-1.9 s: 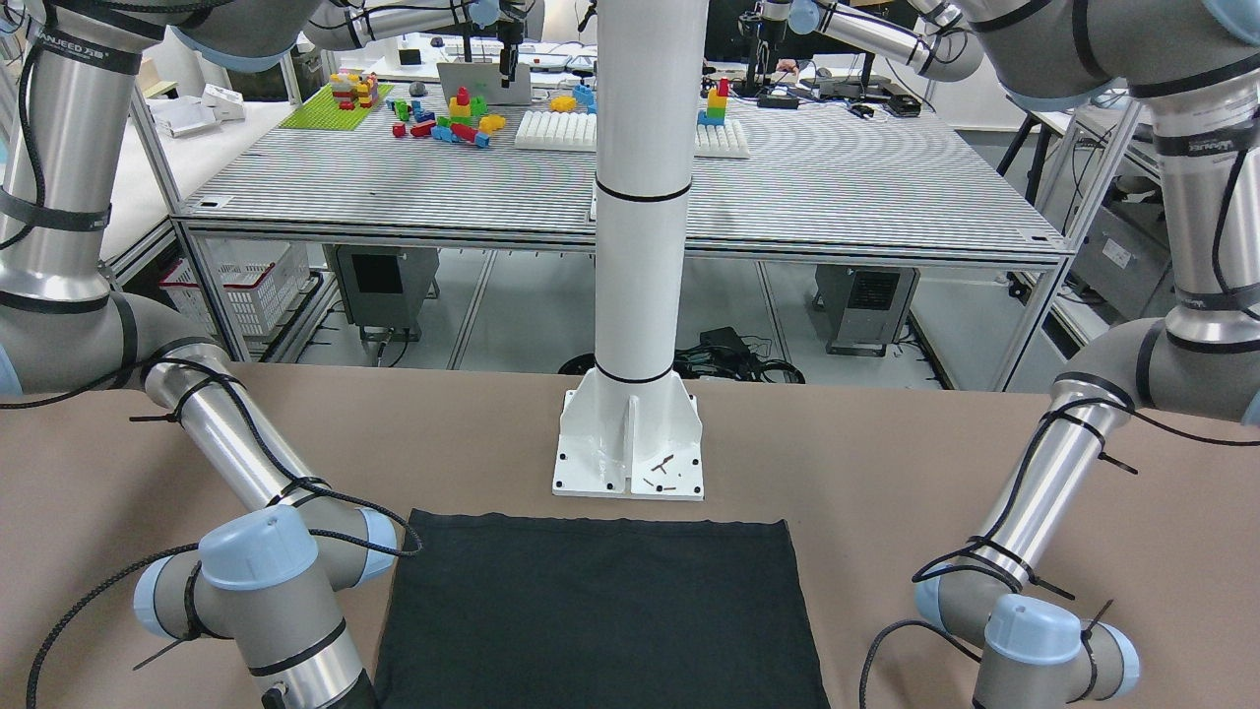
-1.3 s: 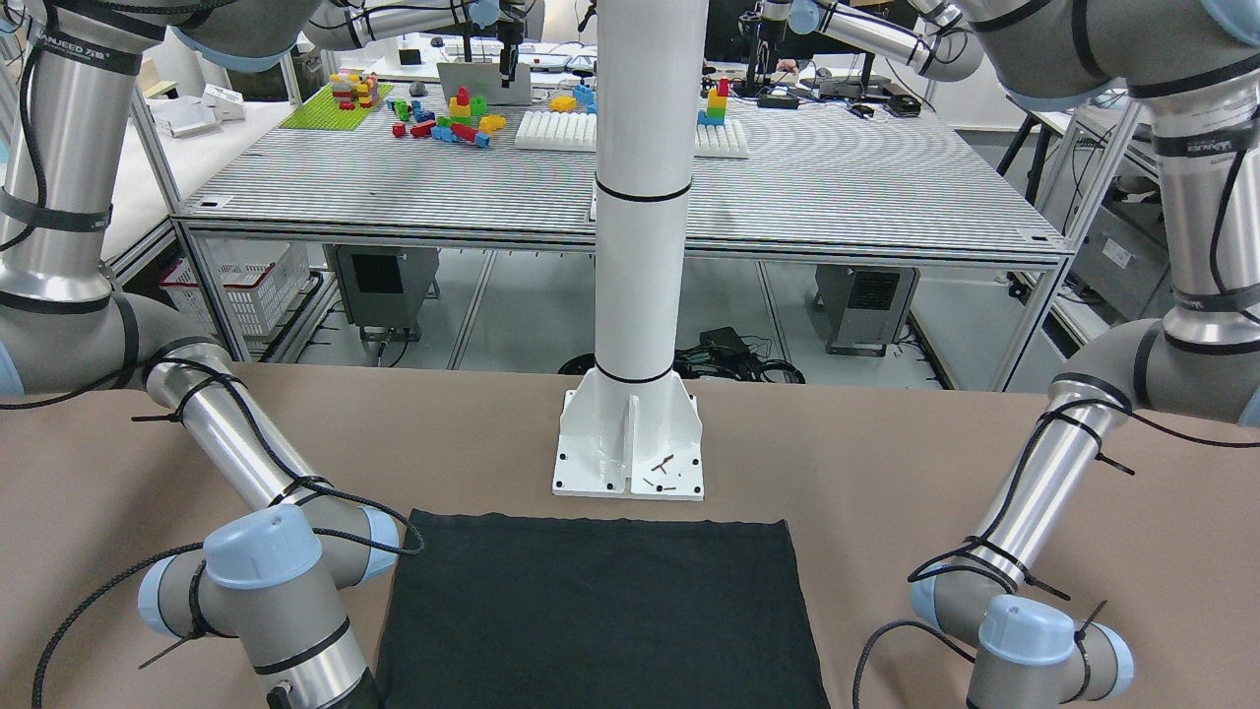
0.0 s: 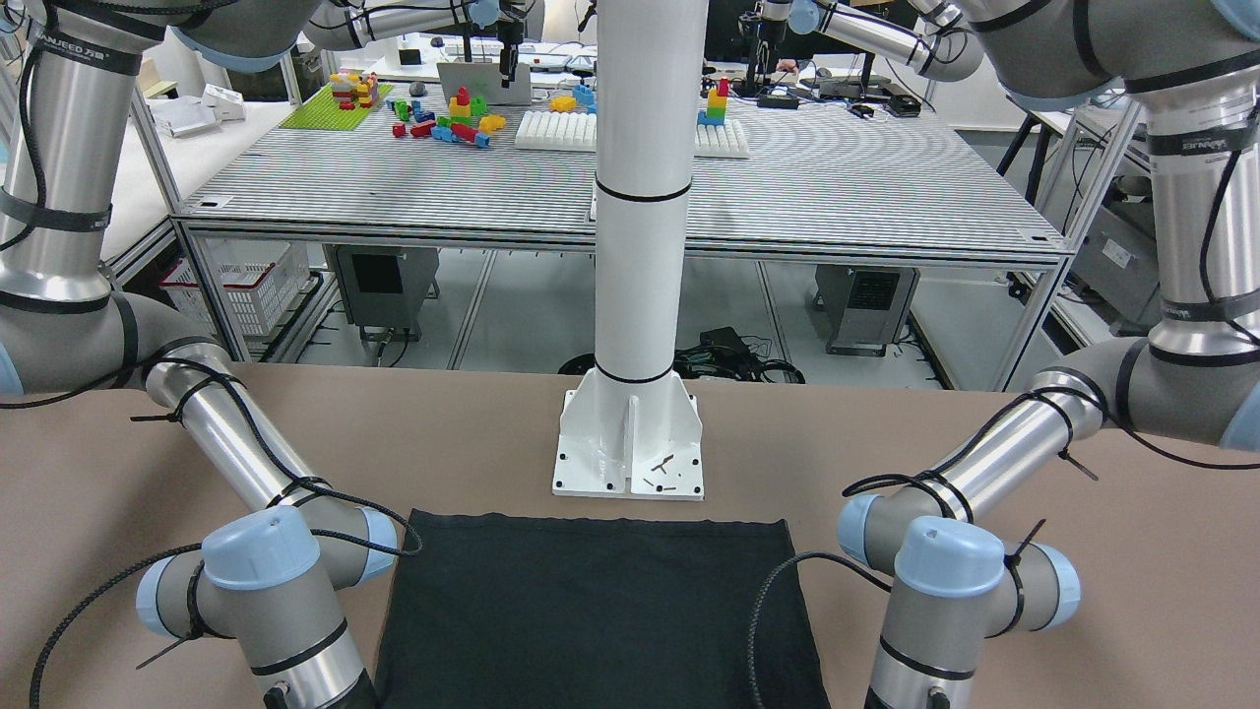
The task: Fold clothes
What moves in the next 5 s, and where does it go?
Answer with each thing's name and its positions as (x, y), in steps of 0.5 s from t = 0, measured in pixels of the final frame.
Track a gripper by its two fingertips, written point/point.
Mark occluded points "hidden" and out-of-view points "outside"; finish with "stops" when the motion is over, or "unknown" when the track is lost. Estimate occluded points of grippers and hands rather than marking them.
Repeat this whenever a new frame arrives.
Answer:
left gripper: outside outside outside outside outside (297, 695)/(382, 691) (314, 655)/(388, 649) (337, 599)/(397, 589) (359, 547)/(407, 533) (375, 542)/(422, 530) (391, 537)/(436, 526)

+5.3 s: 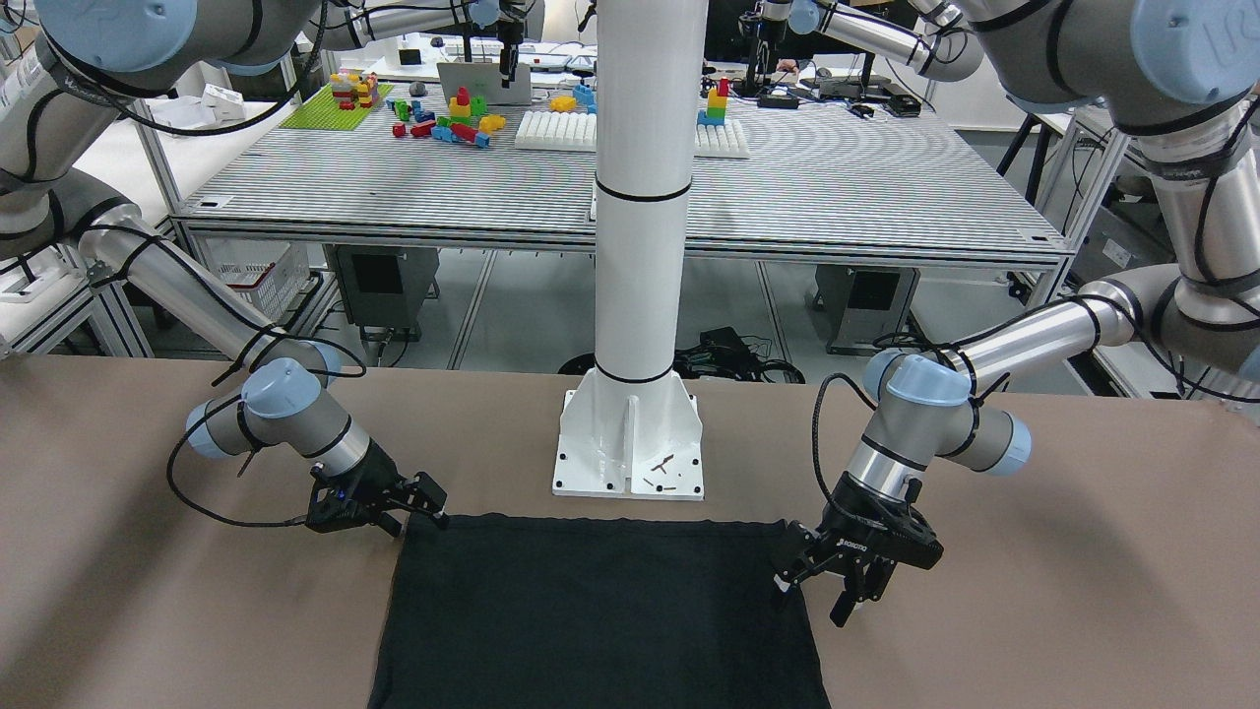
left gripper: (400, 534)/(445, 524) (413, 529)/(442, 521) (426, 524)/(438, 519) stops
right gripper: (780, 587)/(837, 622) (776, 580)/(832, 615) (771, 572)/(827, 608) (756, 546)/(808, 581) (749, 529)/(798, 559) (751, 525)/(798, 547) (753, 521)/(799, 535) (754, 520)/(799, 532) (758, 521)/(795, 531) (764, 522)/(787, 529) (771, 524)/(778, 528)

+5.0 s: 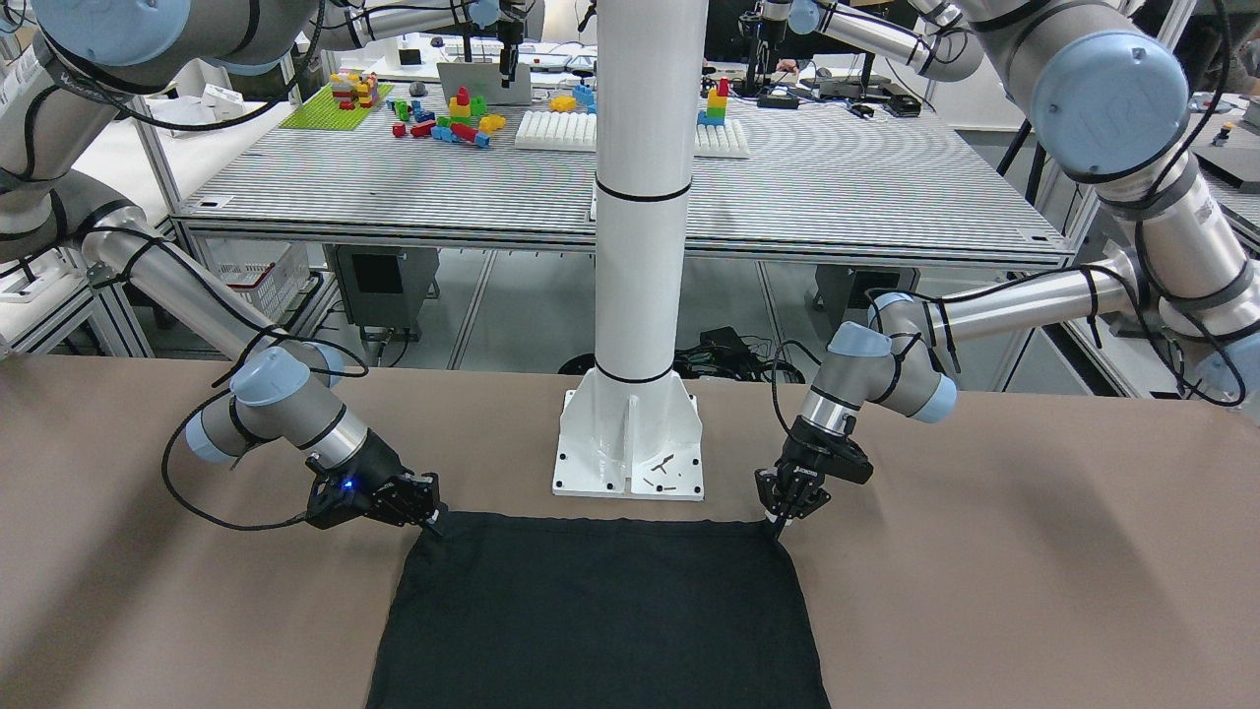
black T-shirt: (598, 618) (592, 609) (577, 582) (563, 560) (565, 579) (565, 600) (553, 628) (552, 649) (546, 660) (540, 667) (535, 672)
left gripper: (429, 526)/(435, 522) (421, 494)/(426, 488) (400, 442)/(405, 436) (380, 404)/(384, 398) (363, 476)/(368, 469) (345, 543)/(351, 535) (327, 592)/(335, 583) (283, 630)/(292, 620) outside outside outside
right gripper: (772, 524)/(778, 528) (758, 481)/(764, 485) (768, 452)/(772, 457) (775, 427)/(779, 433) (767, 444)/(770, 450) (759, 470)/(764, 476) (756, 539)/(762, 545) (811, 608)/(819, 616) outside outside outside

